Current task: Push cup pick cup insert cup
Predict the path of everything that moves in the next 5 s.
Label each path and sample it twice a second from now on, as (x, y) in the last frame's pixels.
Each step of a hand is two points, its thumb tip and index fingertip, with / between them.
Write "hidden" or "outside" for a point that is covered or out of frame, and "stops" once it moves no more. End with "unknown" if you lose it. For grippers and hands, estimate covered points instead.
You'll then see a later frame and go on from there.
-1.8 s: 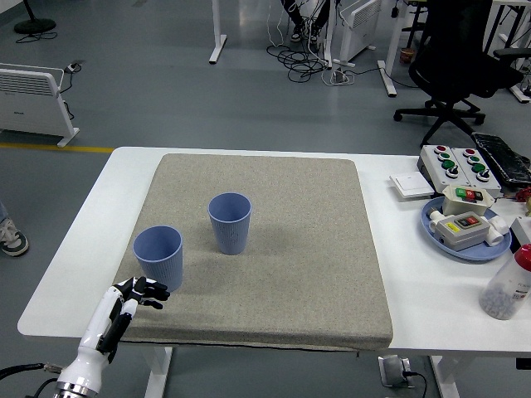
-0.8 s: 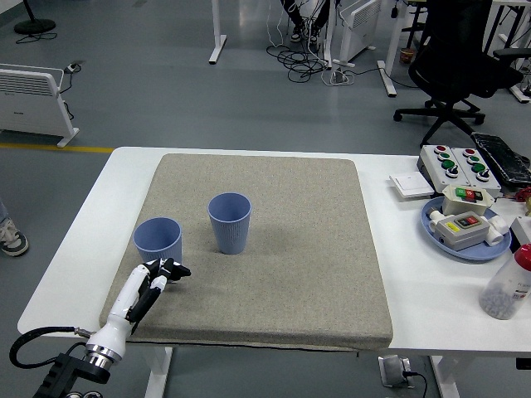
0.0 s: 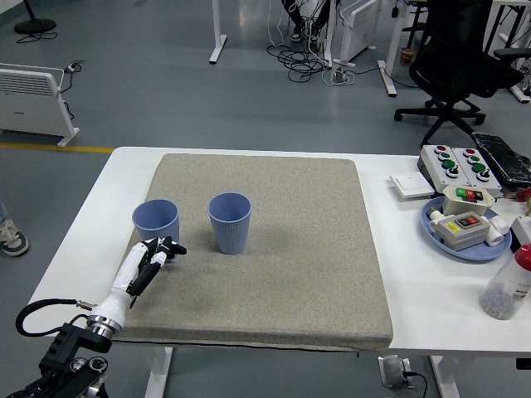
blue ribbed plastic cup: (158, 231) (158, 220) (157, 213) stops
blue ribbed plastic cup: (230, 222) (230, 222) (230, 222) (230, 222) (230, 222) (230, 222) (230, 222) (229, 223) (228, 223) (223, 184) (159, 146)
white and black five-fingered robot hand: (169, 238)/(185, 251) (171, 226)/(185, 238) (170, 218)/(184, 230) (162, 216)/(177, 228) (168, 180)/(179, 190) (224, 208)/(221, 166) (243, 230)/(240, 174) (242, 234)/(240, 184) (238, 235)/(237, 193) (235, 197)/(232, 152) (174, 154)/(162, 112)

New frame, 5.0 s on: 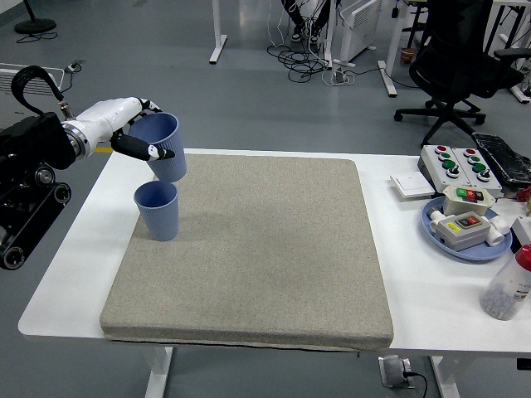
blue ribbed plastic cup: (159, 146) (146, 164) (146, 171) (150, 179) (153, 194) (155, 203) stops
white and black five-fingered robot hand: (174, 154)/(162, 112) (160, 172)/(147, 131) (160, 177)/(148, 138) (166, 179)/(153, 144) (165, 162)/(144, 120) (126, 127)/(116, 100) (48, 125)/(68, 125) (27, 187)/(55, 180) (44, 201)/(70, 194) (50, 201)/(74, 194) (57, 203)/(80, 199)

